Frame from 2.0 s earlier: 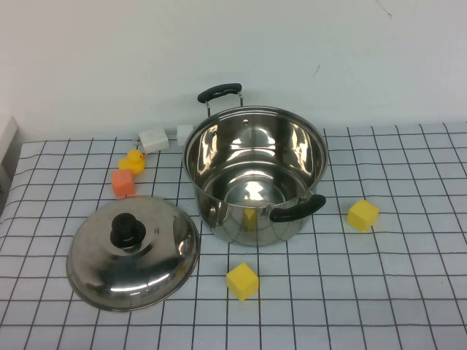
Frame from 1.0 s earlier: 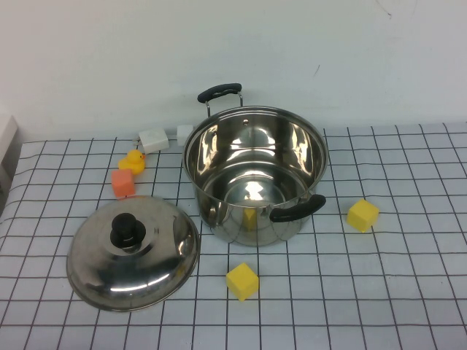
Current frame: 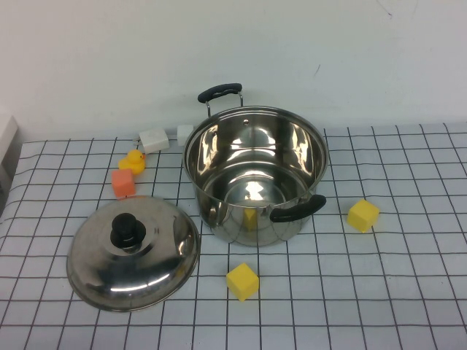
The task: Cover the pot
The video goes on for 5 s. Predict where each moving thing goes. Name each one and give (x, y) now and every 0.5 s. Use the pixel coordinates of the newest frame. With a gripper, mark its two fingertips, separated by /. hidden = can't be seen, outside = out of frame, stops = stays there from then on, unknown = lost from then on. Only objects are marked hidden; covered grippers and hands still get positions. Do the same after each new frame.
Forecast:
steel pot lid with black knob: (134, 253) (134, 253) (134, 253) (134, 253) (134, 253) (133, 253) (127, 237) (107, 162) (189, 117) (254, 144) (257, 149)
robot's left gripper: outside outside outside outside (69, 181)/(97, 179) (112, 206)/(143, 209) (114, 215)/(133, 214) (86, 133)/(109, 131) (213, 74)/(235, 76) (251, 105)/(271, 106) (254, 108)/(274, 109)

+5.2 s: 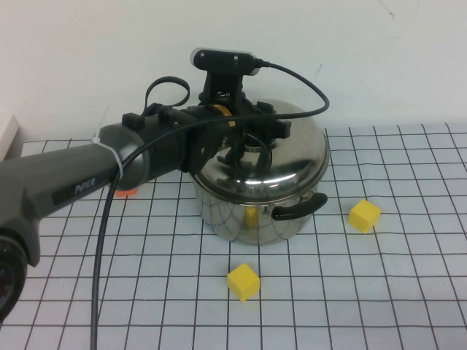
robot's left gripper: (253, 111)/(273, 113) (252, 114)/(272, 117) (248, 114)/(275, 119) (230, 54)/(267, 63) outside (37, 125)/(37, 125) (30, 277)/(30, 277) (29, 283)/(29, 283) outside outside outside

